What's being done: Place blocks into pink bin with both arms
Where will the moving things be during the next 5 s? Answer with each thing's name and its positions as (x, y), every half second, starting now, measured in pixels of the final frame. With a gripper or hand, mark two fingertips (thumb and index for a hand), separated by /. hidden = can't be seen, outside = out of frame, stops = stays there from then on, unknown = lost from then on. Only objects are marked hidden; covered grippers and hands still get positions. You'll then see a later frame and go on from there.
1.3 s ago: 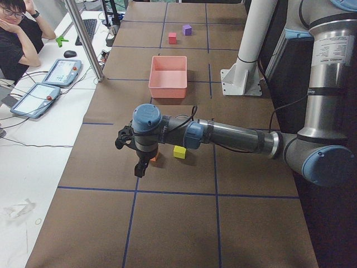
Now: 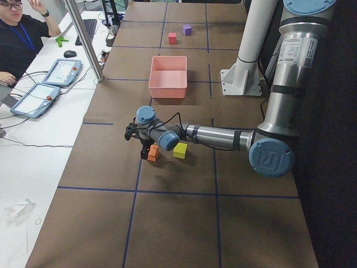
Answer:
orange block: (153, 154) (153, 154) (147, 139) (141, 124) (153, 103) (166, 82) (169, 80) (171, 78) stops
human hand on the left: (12, 75)/(16, 80) (11, 81)/(14, 85) (8, 81)/(11, 85) (4, 82)/(8, 85) (6, 82)/(9, 85) (7, 82)/(11, 86) (15, 70)/(18, 74) (22, 58)/(25, 62) (38, 46)/(41, 49) (59, 38)/(64, 41) (59, 40)/(65, 44)
human hand on the right: (31, 5)/(28, 0) (30, 13)/(27, 7) (28, 15)/(24, 13) (26, 16)/(22, 18) (27, 18)/(23, 19) (28, 19)/(25, 20) (28, 22)/(24, 24) (28, 25)/(24, 27) (29, 32)/(25, 35) (32, 42)/(30, 46) (35, 46)/(33, 50)
robot's left gripper: (147, 158)/(152, 144) (150, 159)/(155, 146) (152, 156)/(155, 147) (142, 129)/(145, 121) (149, 89)/(150, 82) (165, 75)/(165, 66) (169, 78)/(169, 68) (168, 82)/(169, 72) stops
robot's right gripper: outside outside outside outside outside outside (170, 7)/(169, 3) (169, 24)/(168, 19) (170, 31)/(170, 25) (173, 36)/(173, 30) (175, 39)/(175, 33)

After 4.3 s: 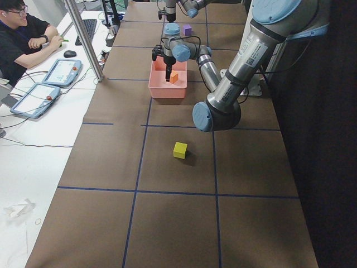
yellow block: (180, 150) (180, 150) (180, 150) (180, 150) (180, 150) (180, 150) (180, 150) (180, 150) (180, 150) (180, 149) (177, 128)
red block: hidden hidden hidden hidden (168, 43) hidden hidden (160, 70) stops
human hand on the left: (59, 37)/(64, 40) (59, 39)/(65, 43) (60, 41)/(65, 44) (61, 42)/(66, 45) (62, 42)/(67, 45) (62, 42)/(67, 45) (61, 42)/(66, 45) (61, 42)/(66, 45) (48, 37)/(53, 39) (28, 28)/(35, 28) (22, 27)/(29, 26)
human hand on the right: (31, 40)/(28, 45) (34, 44)/(32, 49) (35, 46)/(33, 50) (36, 46)/(34, 50) (36, 46)/(34, 50) (35, 45)/(33, 50) (35, 46)/(32, 50) (34, 46)/(32, 50) (35, 47)/(33, 51) (37, 48)/(35, 52) (37, 48)/(36, 52)
robot's left gripper: (168, 82)/(169, 72) (168, 81)/(169, 71) (167, 81)/(169, 72) (158, 92)/(163, 82) (154, 107)/(162, 96) (160, 124)/(168, 112) (170, 151)/(176, 137) (170, 158)/(173, 144) (176, 154)/(179, 140) (179, 156)/(182, 143) (179, 143)/(180, 135)
robot's right gripper: (172, 35)/(172, 29) (175, 39)/(174, 32) (173, 39)/(173, 35) (168, 40)/(169, 36) (169, 50)/(171, 45) (168, 53)/(170, 47) (164, 45)/(165, 38) (166, 37)/(166, 31) stops

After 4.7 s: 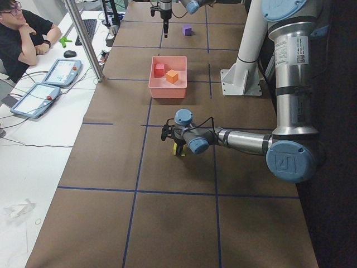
yellow block: (180, 149) (176, 118) (172, 88) (170, 71) (174, 83) (176, 87) stops
purple block: (187, 30) (187, 30) (187, 30) (187, 30) (187, 30) (187, 30) (187, 30) (187, 30) (187, 30) (181, 30) (176, 31)
robot's left gripper: (179, 155)/(182, 143) (176, 131)/(178, 123) (169, 84)/(170, 78) (168, 74)/(170, 65) (168, 74)/(170, 65) (168, 75)/(170, 65) (168, 80)/(170, 70) (168, 81)/(170, 71) (163, 83)/(166, 74) (142, 101)/(148, 91) (130, 138)/(139, 124)
robot's right gripper: (167, 37)/(167, 31) (166, 34)/(166, 28) (169, 24)/(167, 18) (176, 18)/(174, 12) (184, 18)/(181, 12) (185, 22)/(182, 17) (186, 26)/(183, 21) (188, 29)/(185, 24) (189, 30)/(186, 26) (187, 30)/(184, 27) (177, 32)/(176, 28)

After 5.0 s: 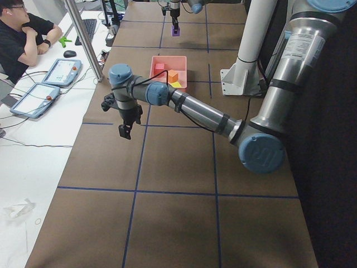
purple block: (176, 31) (169, 42) (163, 53) (159, 61) stops
human hand on the left: (24, 28)/(30, 27) (24, 29)/(30, 28) (23, 29)/(30, 28) (23, 29)/(30, 28) (23, 29)/(30, 28) (23, 29)/(31, 28) (23, 29)/(30, 28) (22, 28)/(30, 28) (21, 27)/(28, 26) (20, 26)/(26, 24) (19, 26)/(25, 23)
robot's left gripper: (130, 138)/(139, 124) (137, 174)/(145, 156) (138, 175)/(146, 157) (138, 175)/(145, 156) (139, 175)/(145, 156) (143, 181)/(149, 161) (150, 188)/(155, 168) (153, 189)/(158, 170) (162, 194)/(167, 174) stops
robot's right gripper: (177, 32)/(176, 28) (169, 33)/(169, 29) (169, 40)/(170, 36) (168, 42)/(169, 36) (164, 36)/(165, 29) (160, 18)/(159, 12) (167, 2)/outside outside outside stops

